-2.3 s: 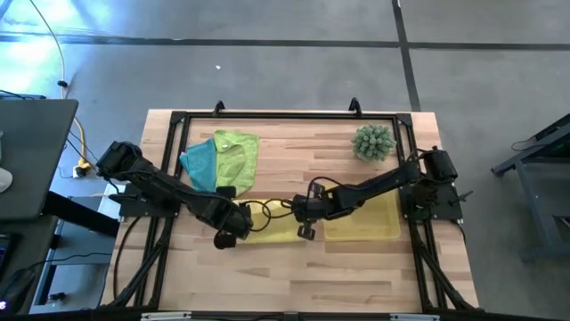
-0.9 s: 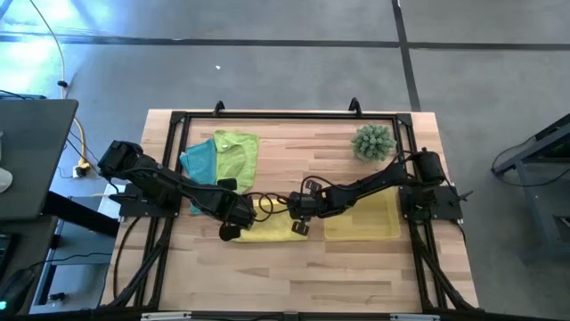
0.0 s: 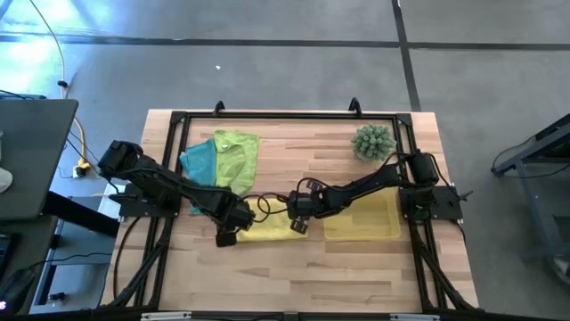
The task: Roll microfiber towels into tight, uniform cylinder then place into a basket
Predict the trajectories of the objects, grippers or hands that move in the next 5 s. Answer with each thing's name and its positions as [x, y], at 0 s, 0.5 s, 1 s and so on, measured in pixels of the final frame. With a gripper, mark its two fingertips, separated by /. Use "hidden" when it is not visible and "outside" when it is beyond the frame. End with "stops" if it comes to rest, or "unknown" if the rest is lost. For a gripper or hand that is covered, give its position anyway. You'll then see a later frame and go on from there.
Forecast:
robot's left gripper: [229, 218]/[229, 225] [241, 220]/[242, 227] [231, 232]/[232, 238] [235, 239]/[236, 246] [231, 228]/[234, 234] [233, 235]/[235, 240] [239, 211]/[242, 217] [237, 213]/[239, 219] [234, 235]/[237, 241] [252, 243]/[254, 250] [255, 232]/[256, 239]
robot's right gripper: [297, 208]/[299, 205] [298, 209]/[299, 205] [298, 209]/[299, 205] [298, 208]/[299, 204] [297, 208]/[299, 204] [297, 207]/[299, 204] [297, 222]/[298, 219] [300, 232]/[301, 229] [299, 215]/[300, 212] [295, 200]/[296, 196] [287, 215]/[289, 212]

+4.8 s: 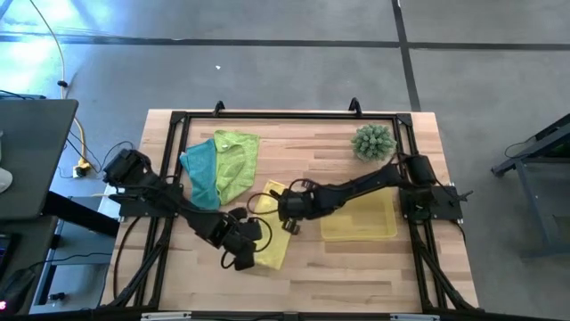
robot's left gripper: [255, 236]/[256, 243] [255, 234]/[257, 240] [260, 250]/[262, 256] [264, 248]/[265, 254] [270, 230]/[271, 236] [254, 224]/[256, 230] [250, 243]/[250, 250] [250, 250]/[245, 257] [260, 251]/[254, 256] [260, 256]/[257, 258] [261, 264]/[259, 268]
robot's right gripper: [289, 209]/[291, 205] [293, 214]/[295, 211] [296, 200]/[297, 197] [300, 194]/[301, 190] [297, 223]/[298, 219] [294, 229]/[295, 225] [294, 238]/[293, 234] [297, 254]/[292, 243] [294, 256]/[287, 247] [295, 258]/[290, 250] [297, 257]/[293, 248]

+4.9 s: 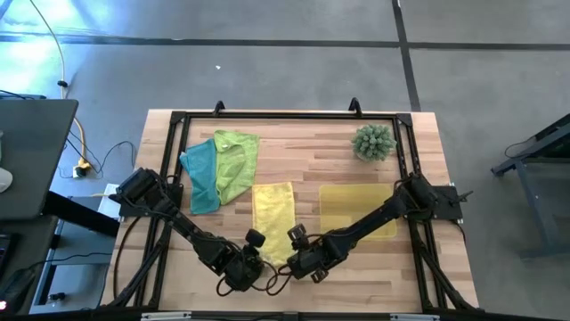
robot's left gripper: [261, 260]/[259, 263] [256, 259]/[251, 266] [259, 255]/[254, 260] [263, 255]/[258, 261] [258, 259]/[252, 264] [258, 255]/[253, 261] [260, 259]/[255, 263] [256, 263]/[256, 264] [254, 266]/[254, 266] [251, 263]/[251, 264] [247, 259]/[247, 259]
robot's right gripper: [298, 257]/[293, 248] [304, 260]/[298, 251] [302, 259]/[296, 252] [300, 261]/[294, 254] [298, 260]/[292, 254] [297, 261]/[290, 255] [295, 262]/[290, 255] [294, 258]/[294, 258] [291, 258]/[291, 258] [290, 264]/[290, 264] [287, 256]/[287, 256]

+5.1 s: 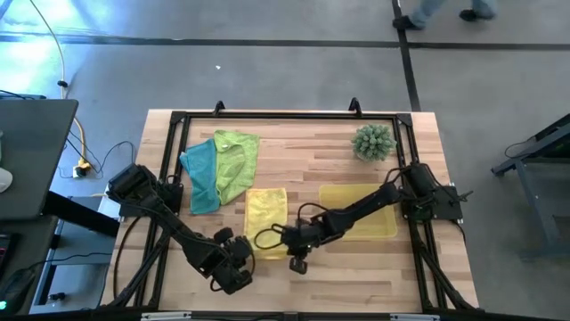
robot's left gripper: [246, 257]/[246, 257] [247, 256]/[247, 256] [248, 254]/[248, 254] [249, 252]/[249, 253] [249, 252]/[249, 252] [250, 251]/[251, 254] [249, 258]/[250, 265] [257, 247]/[257, 254] [241, 238]/[242, 245] [255, 250]/[255, 258] [254, 242]/[254, 253]
robot's right gripper: [287, 255]/[287, 255] [286, 253]/[286, 252] [285, 260]/[285, 254] [282, 271]/[281, 265] [281, 249]/[281, 244] [286, 253]/[284, 244] stops

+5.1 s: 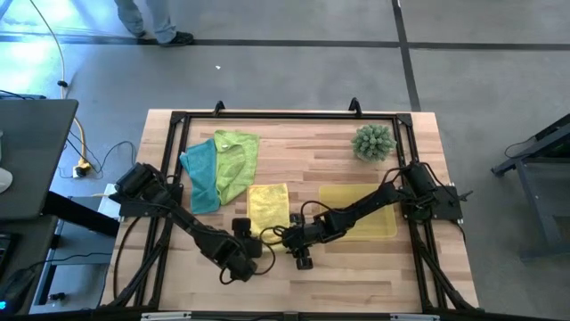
robot's left gripper: [253, 241]/[253, 252] [253, 244]/[253, 249] [251, 248]/[251, 249] [253, 250]/[253, 251] [254, 253]/[254, 255] [247, 257]/[247, 264] [254, 253]/[254, 261] [254, 251]/[255, 257] [256, 244]/[257, 253] [254, 248]/[255, 255] [251, 256]/[251, 257]
robot's right gripper: [286, 252]/[285, 243] [286, 252]/[285, 243] [288, 257]/[285, 249] [285, 252]/[283, 241] [287, 248]/[287, 247] [284, 257]/[284, 257] [280, 253]/[280, 253] [283, 244]/[283, 244] stops

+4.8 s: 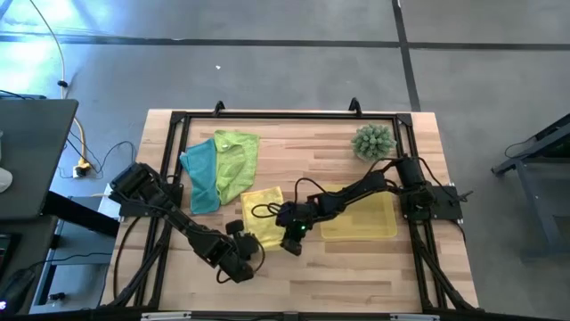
robot's left gripper: [251, 249]/[251, 250] [250, 260]/[250, 260] [253, 256]/[253, 256] [250, 256]/[250, 256] [250, 256]/[250, 256] [250, 256]/[250, 256] [250, 259]/[251, 261] [249, 261]/[250, 264] [252, 269]/[251, 273] [257, 258]/[254, 269] [257, 248]/[255, 260]
robot's right gripper: [281, 245]/[282, 243] [288, 258]/[285, 252] [288, 258]/[285, 253] [281, 245]/[278, 239] [283, 248]/[278, 235] [280, 241]/[279, 238] [281, 244]/[281, 244] [284, 231]/[284, 231] stops

